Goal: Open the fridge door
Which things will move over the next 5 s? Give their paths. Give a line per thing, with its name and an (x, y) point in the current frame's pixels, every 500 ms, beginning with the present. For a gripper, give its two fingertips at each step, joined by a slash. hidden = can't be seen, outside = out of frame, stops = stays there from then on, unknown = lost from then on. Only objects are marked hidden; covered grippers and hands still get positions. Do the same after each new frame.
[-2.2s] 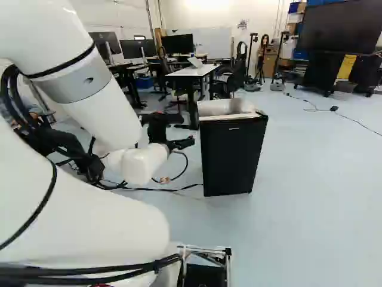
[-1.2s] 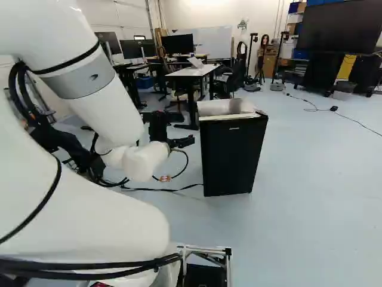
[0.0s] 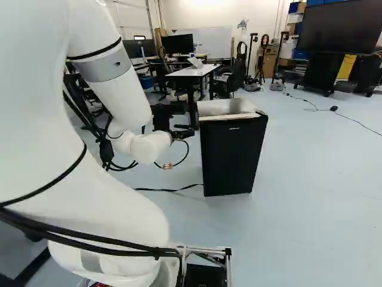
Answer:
robot's right gripper: (166, 130)/(191, 130) (164, 127)/(188, 128) (164, 124)/(187, 126) (167, 125)/(188, 128) (173, 128)/(192, 133) (179, 132)/(197, 138) (184, 133)/(202, 141) (190, 134)/(207, 142) (195, 135)/(210, 143) (199, 132)/(213, 142) (198, 130)/(212, 140)

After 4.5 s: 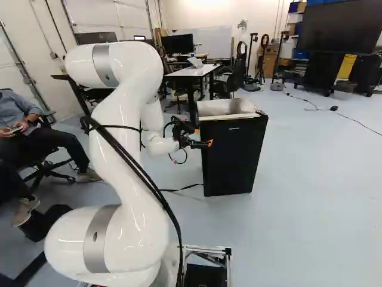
black mini fridge door: (232, 155) (232, 155) (232, 155) (232, 155) (232, 155) (232, 155) (234, 159) (236, 163) (238, 166) (242, 169) (243, 170)
robot's right gripper: (199, 132)/(213, 142) (198, 130)/(212, 140) (198, 129)/(212, 139) (198, 129)/(212, 139) (199, 129)/(213, 139) (200, 130)/(214, 140) (202, 134)/(216, 145) (206, 143)/(220, 156) (214, 153)/(225, 169) (220, 158)/(229, 177) (223, 160)/(230, 181)

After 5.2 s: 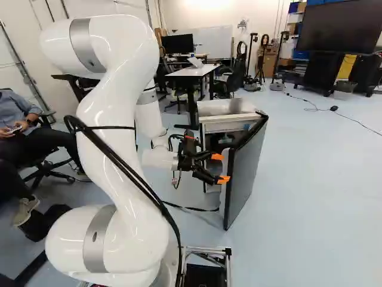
black mini fridge door: (243, 170) (243, 170) (243, 170) (247, 172) (254, 175) (261, 176) (266, 176) stops
robot's right gripper: (223, 160)/(230, 180) (224, 157)/(231, 177) (229, 152)/(236, 172) (242, 153)/(247, 176) (256, 156)/(259, 181) (272, 160)/(272, 186) (276, 163)/(276, 190) (262, 160)/(266, 186) (254, 150)/(261, 173) (265, 147)/(270, 171) (276, 150)/(279, 174)

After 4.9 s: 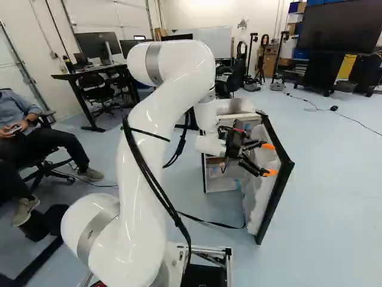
black mini fridge door: (266, 176) (273, 176) (281, 176) stops
robot's right gripper: (274, 150)/(277, 174) (287, 150)/(288, 175) (299, 150)/(300, 175) (302, 150)/(302, 176) (289, 148)/(295, 173) (274, 144)/(285, 166) (257, 140)/(273, 159) (248, 141)/(265, 158) (247, 140)/(264, 157) (238, 136)/(257, 151) (224, 131)/(244, 143)

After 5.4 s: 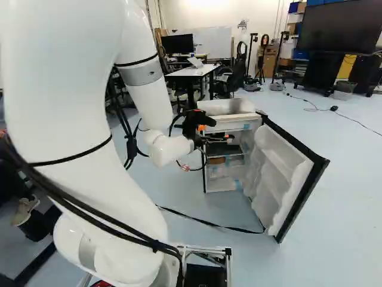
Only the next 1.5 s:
robot's right gripper: (206, 128)/(228, 138) (185, 129)/(210, 135) (171, 134)/(197, 136) (165, 137)/(191, 137)

